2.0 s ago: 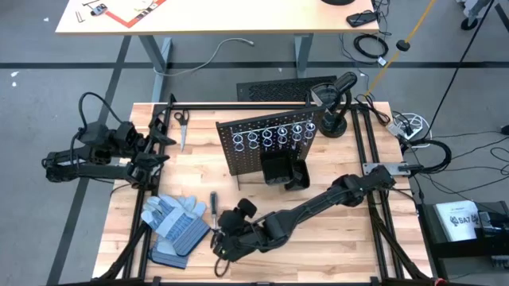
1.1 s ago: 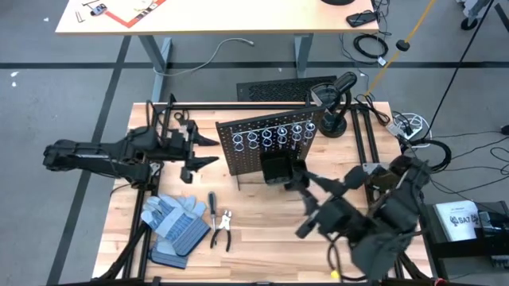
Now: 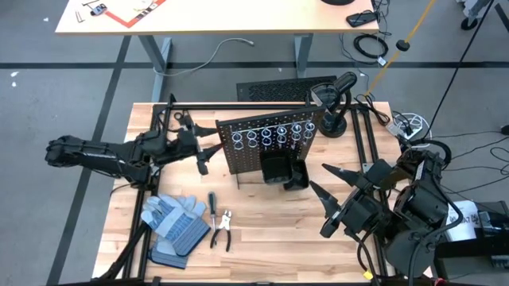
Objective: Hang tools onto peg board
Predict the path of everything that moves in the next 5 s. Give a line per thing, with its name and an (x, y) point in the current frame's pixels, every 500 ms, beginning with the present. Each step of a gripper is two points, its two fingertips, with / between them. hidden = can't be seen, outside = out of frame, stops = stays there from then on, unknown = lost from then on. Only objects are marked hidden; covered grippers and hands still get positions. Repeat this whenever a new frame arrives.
black pegboard: (269, 142) (270, 138) (266, 130) stops
silver wrench: (281, 144) (280, 139) (279, 129) (279, 129) hidden hidden hidden hidden hidden hidden hidden
silver wrench: (307, 137) (305, 135) (303, 120) hidden hidden hidden hidden hidden hidden hidden (303, 122)
silver wrench: (294, 141) (293, 137) (291, 125) hidden hidden hidden hidden hidden hidden hidden (292, 127)
robot's left gripper: (222, 130)/(227, 143) (226, 127)/(229, 133) (224, 123)/(228, 134) (219, 123)/(223, 135) (219, 131)/(222, 143) (219, 131)/(222, 143) (219, 131)/(222, 143) (219, 132)/(223, 145) stops
robot's right gripper: (312, 179)/(324, 164) (307, 188)/(317, 171) (286, 157)/(297, 146) (273, 123)/(282, 115) (273, 111)/(282, 104) (278, 108)/(279, 108) (272, 110)/(272, 110) (275, 105)/(275, 105) (286, 96)/(286, 96) (275, 171)/(275, 171) (269, 223)/(269, 223)

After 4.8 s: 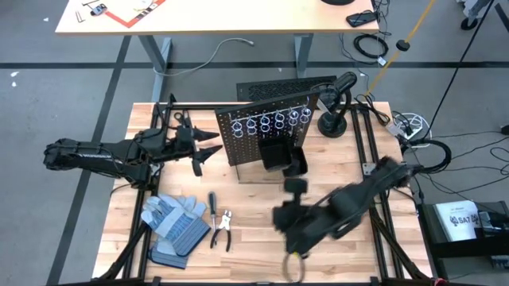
robot's right gripper: (274, 210)/(274, 210) (266, 224)/(266, 224) (258, 221)/(259, 220) (256, 227)/(256, 215) (261, 186)/(266, 174) (305, 122)/(313, 114) (307, 110)/(316, 101) (305, 114)/(313, 105) (304, 110)/(310, 104) (300, 109)/(301, 108) (298, 108)/(298, 108)

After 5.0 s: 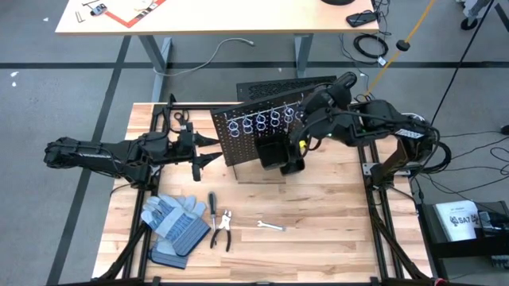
silver wrench: hidden (304, 104) (313, 106) (299, 191) hidden (274, 219) stops
robot's right gripper: (298, 108)/(298, 108) (305, 96)/(306, 96) (312, 100)/(313, 100) (293, 187)/(293, 186) (281, 219)/(281, 219) (267, 221)/(267, 220) (263, 225)/(263, 218) (254, 192)/(254, 183) (288, 128)/(295, 120) (287, 114)/(293, 108) (284, 112)/(290, 107)

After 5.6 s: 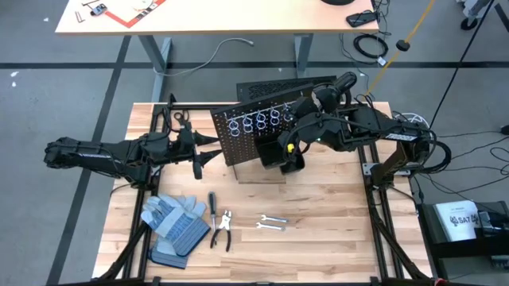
silver wrench: (288, 124) (286, 119) (290, 109) (291, 139) hidden hidden hidden hidden (274, 217) stops
robot's right gripper: (286, 111)/(286, 111) (282, 109)/(282, 109) (289, 97)/(289, 97) (291, 117)/(291, 117) (288, 209)/(288, 209) (276, 227)/(276, 227) (268, 218)/(268, 218) (268, 222)/(267, 213) (269, 185)/(272, 175) (299, 161)/(307, 149) (311, 177)/(319, 169)

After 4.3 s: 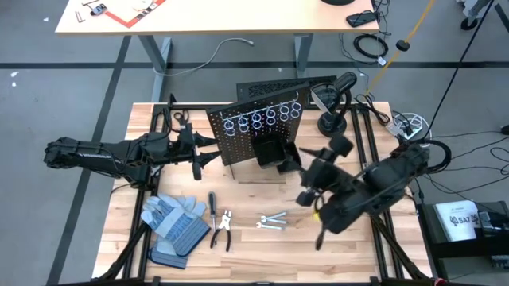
robot's right gripper: (293, 160)/(300, 148) (309, 171)/(317, 162) (302, 190)/(306, 181) (298, 172)/(301, 162) (294, 165)/(296, 155) (284, 165)/(286, 156) (282, 162)/(285, 154) (283, 158)/(285, 150) (286, 163)/(288, 155) (284, 164)/(287, 154) (285, 165)/(286, 161)

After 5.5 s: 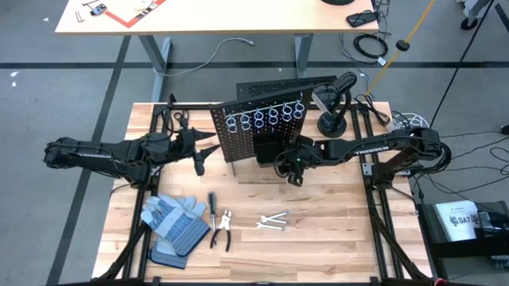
robot's right gripper: (286, 165)/(288, 160) (285, 168)/(288, 156) (285, 170)/(288, 161) (286, 167)/(286, 165) (286, 168)/(290, 158) (287, 171)/(291, 160) (289, 172)/(291, 165) (289, 168)/(289, 168) (289, 162)/(289, 162) (296, 162)/(297, 161) (288, 172)/(291, 162)

